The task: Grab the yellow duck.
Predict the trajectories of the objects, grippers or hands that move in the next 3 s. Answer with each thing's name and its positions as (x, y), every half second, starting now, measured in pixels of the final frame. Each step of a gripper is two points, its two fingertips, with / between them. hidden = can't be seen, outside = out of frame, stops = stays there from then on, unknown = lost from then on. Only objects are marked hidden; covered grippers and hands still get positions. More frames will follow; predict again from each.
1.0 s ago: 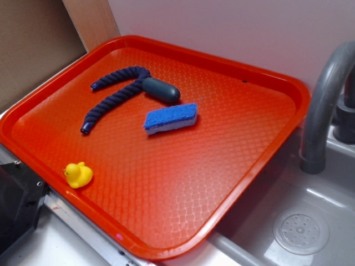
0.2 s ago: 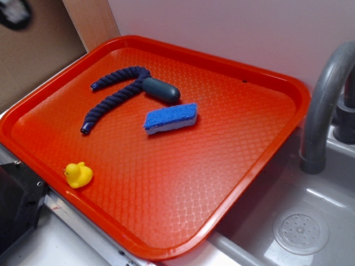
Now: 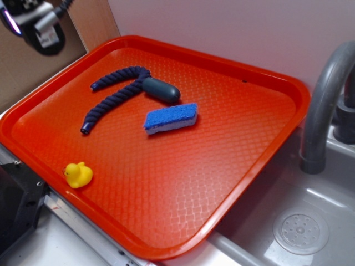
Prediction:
yellow rubber duck: (78, 175) (78, 175) (78, 175) hidden hidden hidden (83, 90)
robot's right gripper: (39, 31)/(60, 43) (55, 87)/(74, 109) (64, 132)/(82, 159) (70, 157)/(88, 185) (68, 165)/(79, 183) (64, 162)/(73, 174) (70, 92)/(80, 102)

